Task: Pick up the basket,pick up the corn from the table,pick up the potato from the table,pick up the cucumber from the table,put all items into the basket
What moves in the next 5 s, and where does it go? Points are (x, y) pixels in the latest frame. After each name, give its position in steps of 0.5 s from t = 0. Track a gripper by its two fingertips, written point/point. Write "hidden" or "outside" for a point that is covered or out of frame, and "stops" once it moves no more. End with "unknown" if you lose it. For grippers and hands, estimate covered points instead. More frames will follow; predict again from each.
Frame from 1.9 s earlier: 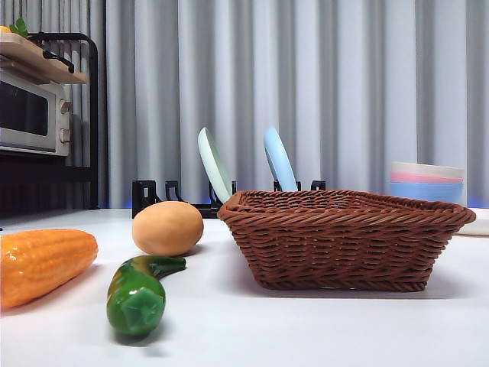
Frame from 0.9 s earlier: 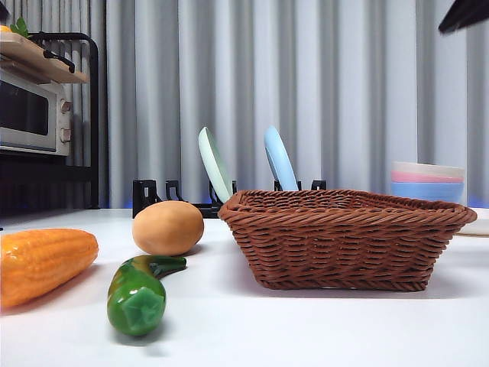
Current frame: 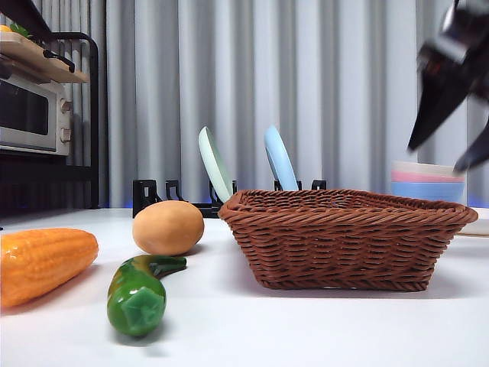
brown wicker basket: (346, 240) (347, 239) (372, 171) (381, 105) (384, 76) (366, 108) (329, 132) (322, 133) (339, 135) (348, 137) (350, 138)
tan potato: (168, 228) (168, 228) (168, 228) (168, 228) (164, 220) (184, 85) (247, 62) (333, 97) (362, 108) stops
left gripper: (53, 40)/(9, 76) (54, 39)/(12, 76) (111, 57)/(65, 101) (170, 169)/(123, 184) (189, 216)/(144, 213) (202, 85)/(157, 82) (274, 56)/(219, 69) (291, 14)/(214, 25) (134, 3)/(58, 31) (81, 216)/(0, 215) (93, 286)/(4, 271)
right gripper: (410, 149)/(456, 170) (375, 216)/(405, 226) (394, 148)/(406, 153) (417, 77)/(429, 82) (426, 46)/(439, 52) (396, 82)/(409, 87) (354, 104)/(366, 109) (349, 103)/(361, 109) (366, 108)/(378, 113) (374, 110)/(387, 115) (375, 111)/(387, 116)

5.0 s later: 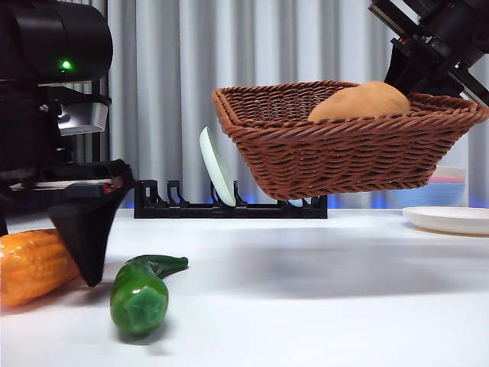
brown wicker basket: (350, 138) (350, 139) (337, 139) (332, 139) (358, 140) (372, 140) (373, 141) (371, 141) (336, 139) (327, 142) (275, 230)
tan potato: (360, 111) (359, 111) (348, 108) (350, 110) (378, 117) (391, 121) (392, 121) (390, 121) (357, 111) (349, 110) (298, 201)
orange corn cob: (37, 266) hidden (256, 83) (270, 107) (307, 126) (323, 129) (324, 129) (321, 130) (280, 121) (269, 123) (234, 210)
green cucumber: (142, 292) (142, 292) (142, 292) (142, 292) (142, 292) (142, 292) (127, 291) hidden (267, 27) hidden hidden
left gripper: (93, 286)/(4, 271) outside (283, 83)/(238, 86) outside (95, 35)/(0, 38) (170, 188)/(71, 193) (155, 289)/(106, 280) outside (271, 37)/(244, 32) (283, 17)/(218, 31) outside
right gripper: (375, 111)/(387, 116) (375, 111)/(387, 116) (362, 108)/(375, 113) (356, 107)/(369, 113) (383, 112)/(395, 118) (397, 115)/(410, 121) (398, 115)/(410, 121) (396, 115)/(408, 121) (361, 108)/(373, 113) (351, 107)/(363, 112) (319, 199)/(333, 205)

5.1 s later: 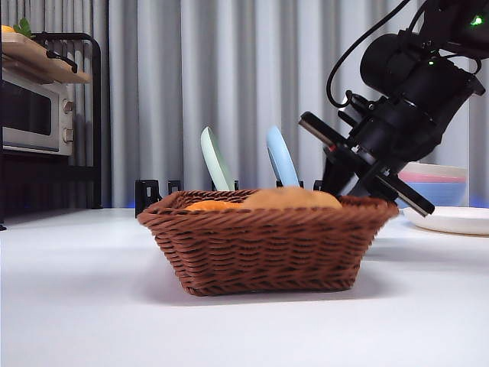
left gripper: outside outside outside (67, 5)/(61, 10) (73, 19)/(66, 28) (53, 24)/(46, 32) outside outside outside outside outside
right gripper: (315, 213)/(329, 219) (320, 68)/(362, 103) outside (417, 52)/(423, 58) (419, 60)/(423, 67) (418, 60)/(423, 67) (419, 60)/(424, 67) (419, 61)/(424, 67) (419, 61)/(424, 68) (419, 61)/(424, 68) (430, 44)/(435, 51)

